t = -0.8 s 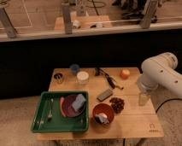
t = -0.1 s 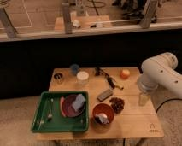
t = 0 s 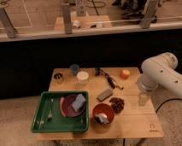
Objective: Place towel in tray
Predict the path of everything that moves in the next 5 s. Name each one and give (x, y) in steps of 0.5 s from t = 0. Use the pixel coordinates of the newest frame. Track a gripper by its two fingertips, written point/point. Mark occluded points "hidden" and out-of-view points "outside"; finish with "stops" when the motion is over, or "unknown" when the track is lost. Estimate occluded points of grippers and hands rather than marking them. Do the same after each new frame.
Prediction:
robot's right gripper: (140, 106)/(135, 85) (140, 106)/(135, 85) (140, 106)/(135, 85) (140, 106)/(135, 85) (137, 108)/(131, 87) (123, 113)/(115, 90) (123, 113)/(115, 90) (115, 117)/(104, 97) (109, 119)/(100, 105) (107, 121)/(98, 108) (105, 123)/(95, 111)

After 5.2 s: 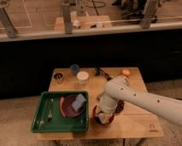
small gray towel: (102, 118) (103, 119) (103, 118) (106, 117) (107, 111) (92, 110) (82, 112) (76, 112) (69, 107) (56, 100) (50, 99)
robot's right gripper: (104, 125)/(94, 112) (102, 126)/(93, 114) (101, 125)/(94, 115) (99, 119)/(98, 117) (101, 112)/(100, 110) (88, 110)/(87, 108) (72, 115)/(70, 113) (72, 115)/(70, 113) (63, 107)/(62, 105) (50, 99)/(48, 98) (45, 104)/(39, 95)

